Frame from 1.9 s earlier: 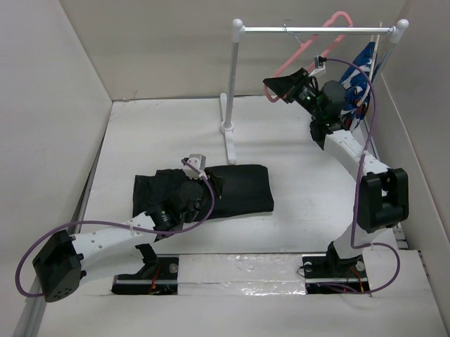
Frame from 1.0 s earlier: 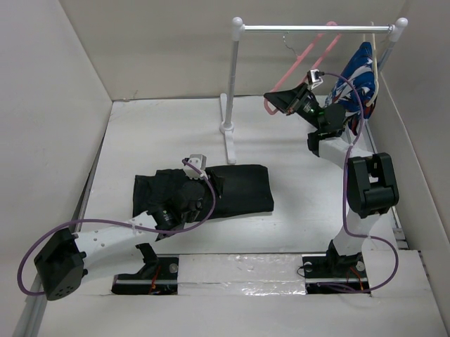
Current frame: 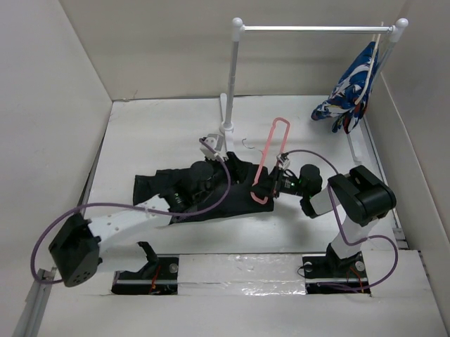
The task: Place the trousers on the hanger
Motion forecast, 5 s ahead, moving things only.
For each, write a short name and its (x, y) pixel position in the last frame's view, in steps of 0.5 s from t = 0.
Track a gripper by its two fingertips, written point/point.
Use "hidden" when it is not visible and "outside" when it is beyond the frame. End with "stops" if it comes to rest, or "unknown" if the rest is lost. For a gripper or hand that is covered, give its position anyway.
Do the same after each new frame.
pink hanger: (270, 160) (269, 167) (268, 167) (266, 178) (270, 191) (268, 187) (267, 186) (265, 186) (259, 185) (247, 189) (242, 188)
black trousers: (204, 193) (204, 193) (204, 193) (204, 193) (204, 193) (204, 193) (204, 193) (204, 194) (222, 192) (242, 188) (244, 188)
robot's left gripper: (239, 162)/(251, 163) (251, 176)/(260, 177) (259, 176)/(262, 177) (258, 184)/(260, 184) (267, 202)/(268, 202) (266, 196)/(267, 195) (265, 194)/(266, 193) (264, 194)/(265, 193) (260, 192)/(261, 191) (243, 197)/(244, 197) (239, 196)/(240, 195)
robot's right gripper: (249, 188)/(249, 188) (249, 197)/(249, 197) (246, 199)/(246, 200) (250, 203)/(252, 205) (273, 182)/(274, 181) (281, 180)/(281, 180) (267, 184)/(271, 183) (261, 187)/(263, 186) (274, 179)/(274, 179) (310, 172)/(310, 172) (309, 179)/(309, 179)

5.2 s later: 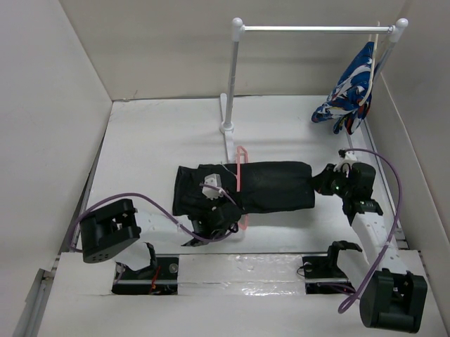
pink hanger: (241, 187) (249, 181) (252, 176) (250, 160) (258, 127) (266, 84) (266, 66) (283, 57) (277, 60) (278, 67) (280, 62)
black trousers: (243, 188) (243, 196) (244, 197) (243, 179) (255, 149) (274, 110) (268, 89) (286, 86) (278, 89) (278, 94) (276, 85)
robot's left gripper: (238, 192)/(240, 192) (248, 193)/(250, 193) (249, 196)/(251, 196) (247, 189)/(250, 189) (226, 164)/(240, 166) (179, 171)/(189, 171) (174, 177)/(185, 177) (174, 179)/(185, 178) (176, 179)/(190, 178) (218, 182)/(239, 186) (229, 191)/(248, 193)
robot's right gripper: (309, 179)/(310, 179) (270, 168)/(280, 163) (240, 189)/(246, 187) (239, 180)/(240, 180) (252, 131)/(252, 132) (258, 82)/(258, 83) (260, 60)/(260, 61) (276, 54)/(276, 55) (278, 47)/(279, 60) (302, 82)/(311, 87) (310, 165)/(328, 159)

